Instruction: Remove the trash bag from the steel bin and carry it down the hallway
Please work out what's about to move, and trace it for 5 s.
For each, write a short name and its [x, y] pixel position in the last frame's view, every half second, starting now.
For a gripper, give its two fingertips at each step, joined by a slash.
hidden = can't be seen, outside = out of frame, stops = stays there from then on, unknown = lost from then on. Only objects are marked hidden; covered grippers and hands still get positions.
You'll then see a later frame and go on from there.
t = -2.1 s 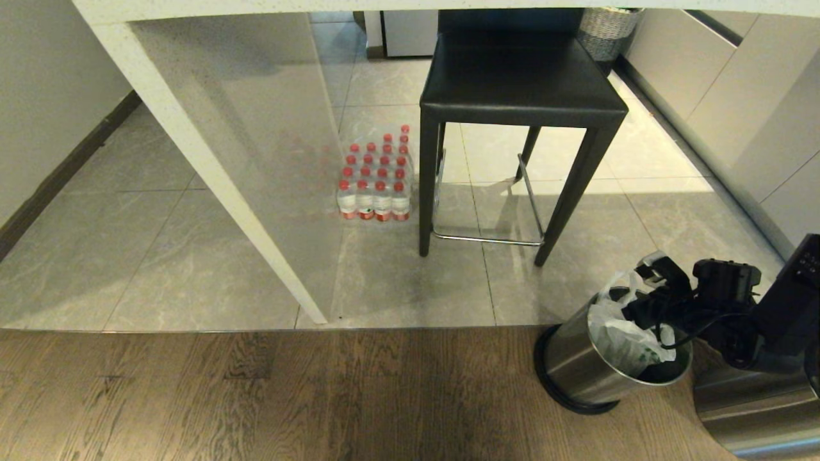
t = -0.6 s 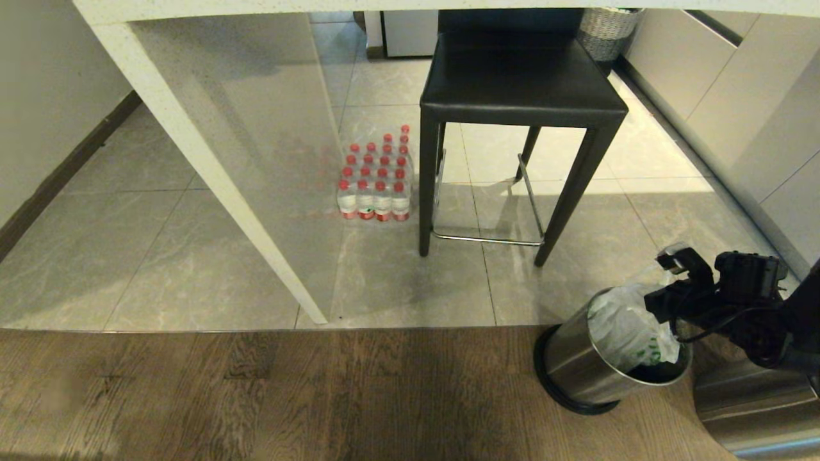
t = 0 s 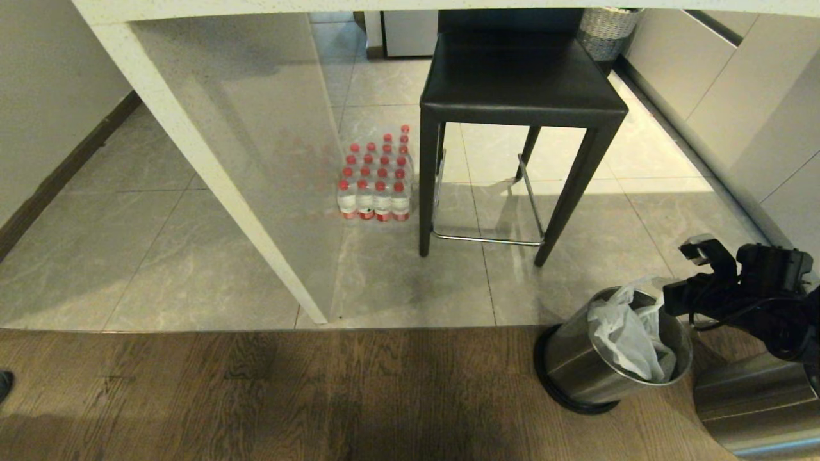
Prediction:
robot's right gripper: [655, 282]/[656, 282] [654, 284]/[658, 283] [647, 288]/[677, 281] [638, 284]/[676, 282] [627, 279]/[665, 278] [620, 292]/[654, 291] [617, 298]/[652, 291] [614, 316]/[646, 300] [614, 332]/[644, 313] stops

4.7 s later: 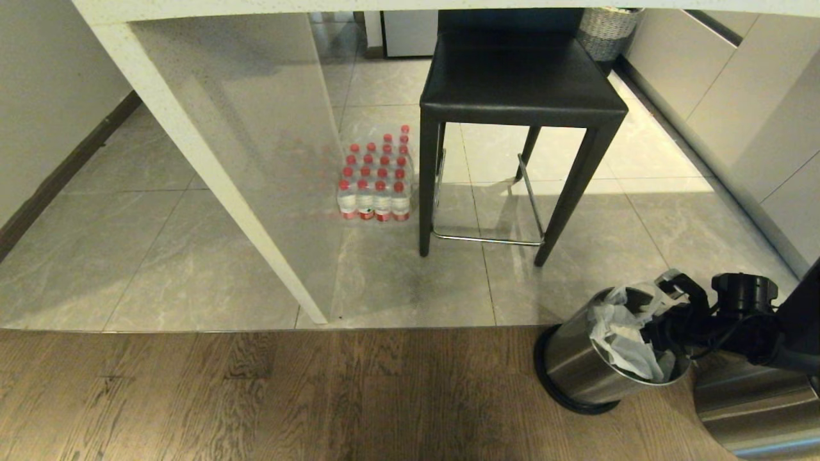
white trash bag with green print: [633, 336] [633, 336] [632, 336] [636, 334] [650, 323] [692, 312] [750, 327] [737, 412] [737, 442] [733, 434] [734, 434]
robot's right gripper: [611, 329]/[642, 310] [611, 329]/[641, 310] [623, 321]/[632, 315] [633, 317]/[634, 316] [655, 290]/[656, 290] [726, 276]/[727, 277] [815, 291]/[817, 291] outside outside outside outside

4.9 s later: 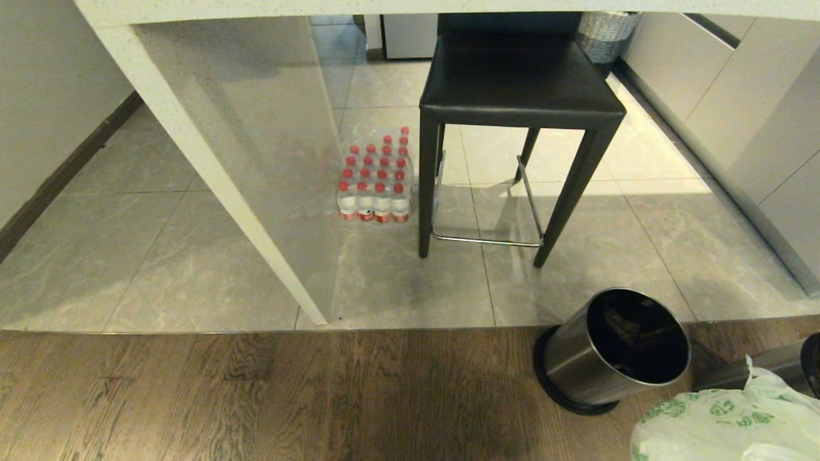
white trash bag with green print: [734, 434] [735, 435] [737, 437] [745, 442] [752, 448] [754, 449] [757, 449] [755, 449] stops

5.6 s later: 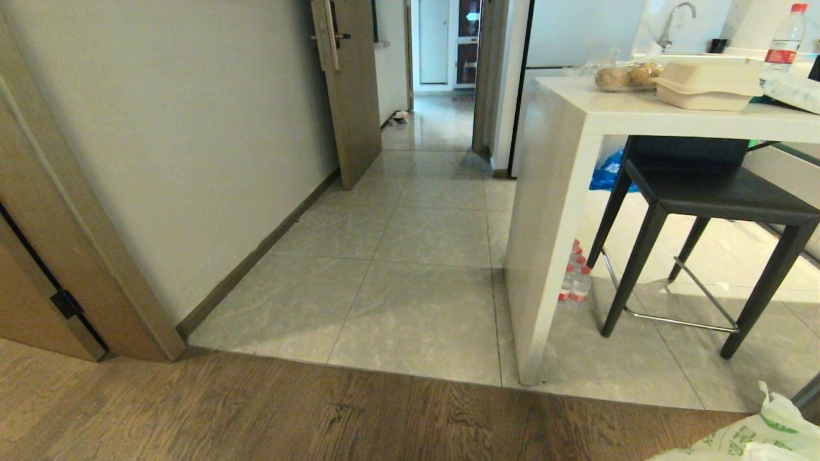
white trash bag with green print: [747, 448] [753, 449] [755, 449] [756, 451] [752, 451] [747, 451] [755, 451] [766, 452] [770, 452] [759, 452] [751, 453]

